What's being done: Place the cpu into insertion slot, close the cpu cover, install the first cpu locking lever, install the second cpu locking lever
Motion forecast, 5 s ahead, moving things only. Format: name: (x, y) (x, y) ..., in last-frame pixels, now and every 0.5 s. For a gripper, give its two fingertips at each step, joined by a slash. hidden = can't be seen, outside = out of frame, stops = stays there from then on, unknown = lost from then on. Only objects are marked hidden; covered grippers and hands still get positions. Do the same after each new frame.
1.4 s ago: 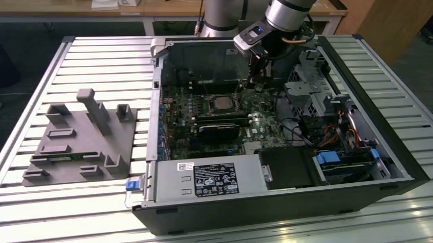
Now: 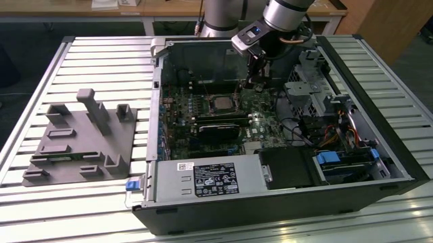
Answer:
metal CPU socket cover: (237, 95) (236, 94) (235, 94) (234, 94) (229, 98) (225, 102) stops

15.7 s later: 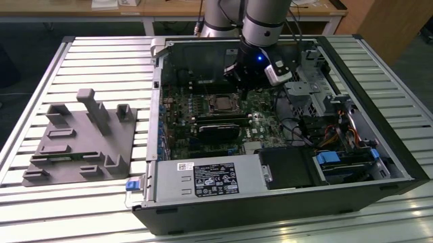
metal CPU locking lever: (241, 104) (240, 104) (240, 104) (239, 103) (237, 104) (234, 104) (231, 105) (229, 106) (227, 107) stops
gripper: (242, 101)/(242, 101) (244, 101)/(244, 101) (244, 101)/(244, 101) (243, 102)/(242, 102) (238, 103)/(238, 103) (235, 104)/(234, 104) (230, 105)/(230, 105) (224, 105)/(224, 105) (218, 106)/(218, 106) (215, 107)/(214, 107) (214, 107)/(214, 107)

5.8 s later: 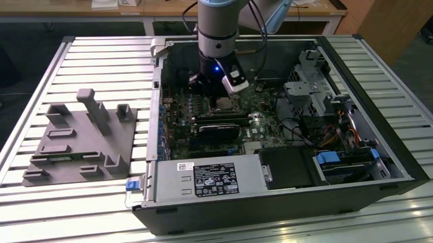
gripper: (214, 108)/(214, 108) (214, 108)/(214, 108) (215, 108)/(214, 108) (216, 108)/(216, 108) (216, 107)/(216, 107) (216, 104)/(216, 104) (217, 104)/(217, 104) (220, 104)/(220, 104) (226, 103)/(225, 103) (226, 102)/(226, 102) (226, 99)/(226, 99)

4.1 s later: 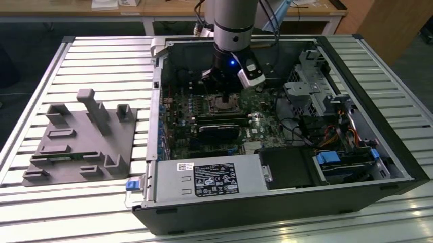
gripper: (226, 103)/(225, 103) (226, 101)/(226, 101) (226, 98)/(226, 98) (226, 98)/(226, 98) (226, 98)/(226, 98) (226, 98)/(226, 98) (225, 98)/(224, 98) (220, 98)/(219, 98) (214, 98)/(213, 98) (208, 98)/(207, 98) (204, 98)/(203, 98)

